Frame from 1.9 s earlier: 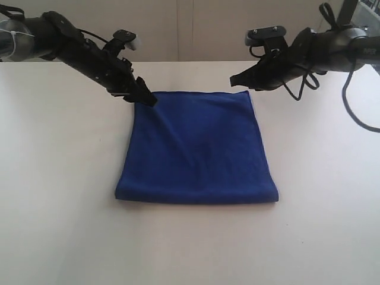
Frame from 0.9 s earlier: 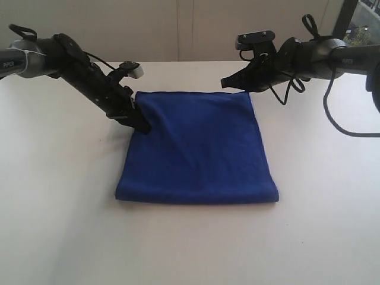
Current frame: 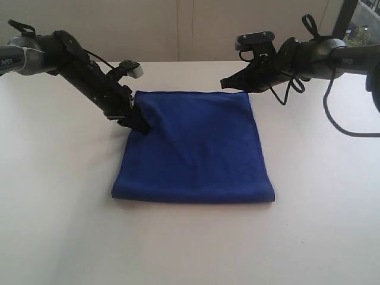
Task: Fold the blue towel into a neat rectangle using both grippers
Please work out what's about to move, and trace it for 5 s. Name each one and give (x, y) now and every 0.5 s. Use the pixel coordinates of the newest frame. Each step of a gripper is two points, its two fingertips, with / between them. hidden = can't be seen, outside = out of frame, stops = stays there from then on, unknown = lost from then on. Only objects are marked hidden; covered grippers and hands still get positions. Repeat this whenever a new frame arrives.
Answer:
robot's left gripper: (141, 127)/(151, 131) (135, 120)/(150, 128) (136, 121)/(148, 128) (144, 133)/(145, 134) (144, 137)/(145, 138) (144, 137)/(145, 138) (144, 137)/(145, 138) (144, 137)/(145, 138) (144, 137)/(145, 138) (143, 127)/(144, 128) (138, 139)/(139, 139)
robot's right gripper: (240, 86)/(241, 86) (240, 86)/(240, 86) (240, 88)/(240, 88) (240, 92)/(240, 92) (245, 94)/(245, 94) (249, 94)/(249, 93) (201, 88)/(201, 88) (209, 102)/(209, 102) (222, 100)/(222, 100) (222, 82)/(222, 82) (237, 109)/(237, 109)

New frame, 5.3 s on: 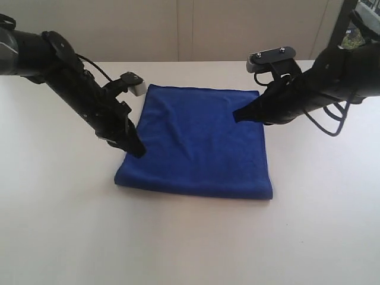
robot's left gripper: (142, 153)/(143, 154) (136, 150)/(137, 152) (127, 160)/(129, 161) (126, 170)/(127, 172) (125, 179)/(126, 181) (125, 182)/(126, 184) (124, 185)/(125, 186) (124, 142)/(125, 143) (113, 177)/(115, 179) stops
robot's right gripper: (254, 118)/(255, 118) (260, 108)/(260, 108) (260, 108)/(260, 108) (260, 108)/(260, 108) (260, 108)/(260, 108) (260, 108)/(260, 108) (260, 108)/(260, 108) (261, 102)/(261, 102) (266, 166)/(266, 166) (265, 183)/(265, 183) (268, 156)/(268, 156)

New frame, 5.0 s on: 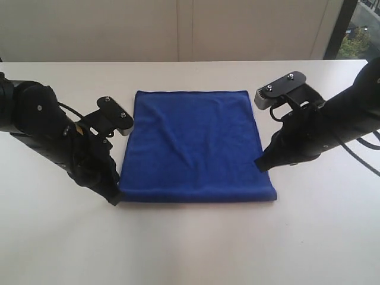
blue towel: (194, 148) (194, 148) (194, 148) (194, 148) (194, 148) (194, 148) (193, 149) (191, 154) (189, 159) (187, 157) (185, 150)
robot's left gripper: (115, 178)/(116, 180) (113, 204)/(115, 205) (132, 211)/(133, 212) (127, 211)/(127, 212) (118, 204)/(124, 224) (131, 190)/(136, 211) (133, 200)/(134, 207) (130, 200)/(131, 203) (121, 212)/(122, 215) (119, 202)/(119, 205) (122, 151)/(123, 153)
robot's right gripper: (268, 156)/(268, 156) (270, 179)/(270, 179) (257, 186)/(257, 186) (254, 196)/(259, 188) (255, 200)/(262, 186) (258, 206)/(265, 185) (262, 201)/(264, 194) (263, 199)/(263, 198) (267, 209)/(267, 208) (269, 187)/(269, 187) (264, 148)/(264, 147)

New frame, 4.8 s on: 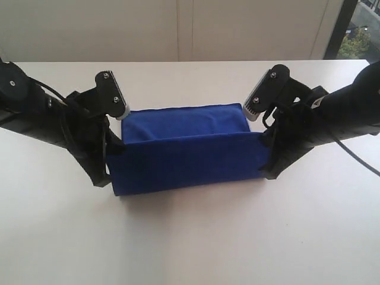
blue towel: (186, 150) (184, 150) (185, 156) (181, 155) (183, 153) (185, 145) (188, 136) (189, 131) (188, 127) stops
robot's left gripper: (121, 146)/(122, 149) (117, 167)/(118, 169) (103, 181)/(103, 184) (109, 136)/(110, 139) (113, 122)/(115, 125) (113, 110)/(114, 113) (119, 96)/(120, 98) (122, 92)/(123, 94) (121, 84)/(122, 86) (123, 85)/(125, 87) (123, 89)/(125, 91)
robot's right gripper: (264, 142)/(264, 141) (253, 164)/(254, 163) (266, 179)/(267, 178) (258, 154)/(259, 153) (255, 127)/(256, 127) (259, 117)/(259, 116) (258, 103)/(259, 102) (260, 99)/(261, 98) (256, 93)/(257, 93) (252, 92)/(252, 92) (249, 93)/(249, 93)

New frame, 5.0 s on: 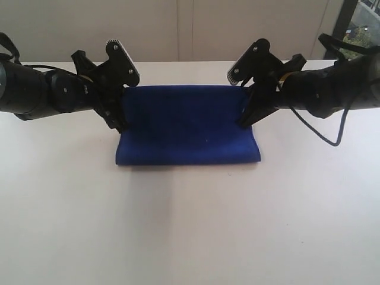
blue towel: (187, 126) (186, 126) (188, 126) (190, 128) (190, 134) stops
robot's left gripper: (123, 89)/(125, 91) (122, 88)/(123, 90) (125, 92)/(127, 93) (118, 83)/(131, 97) (117, 80)/(131, 93) (129, 84)/(131, 85) (130, 85)/(131, 86) (127, 86)/(128, 87) (133, 91)/(135, 91) (141, 92)/(155, 95) (146, 98)/(147, 98)
robot's right gripper: (249, 93)/(249, 93) (246, 94)/(246, 93) (252, 93)/(253, 92) (252, 96)/(259, 89) (255, 94)/(261, 90) (250, 102)/(250, 102) (244, 116)/(244, 116) (249, 121)/(249, 121) stops

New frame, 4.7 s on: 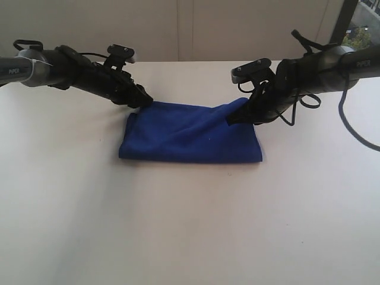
robot's left gripper: (142, 98)/(154, 101) (145, 95)/(147, 96) (144, 91)/(146, 92) (140, 83)/(142, 83) (137, 91)/(140, 92) (127, 87)/(148, 93) (138, 75)/(142, 77) (107, 110)/(109, 110) (105, 127)/(106, 127) (124, 142)/(125, 142) (115, 136)/(116, 137)
robot's right gripper: (249, 121)/(249, 121) (249, 120)/(249, 120) (249, 120)/(249, 120) (249, 120)/(249, 120) (249, 120)/(249, 120) (248, 119)/(248, 119) (252, 103)/(252, 103) (264, 127)/(265, 127) (260, 140)/(260, 140) (257, 142)/(257, 142) (257, 142)/(257, 142)

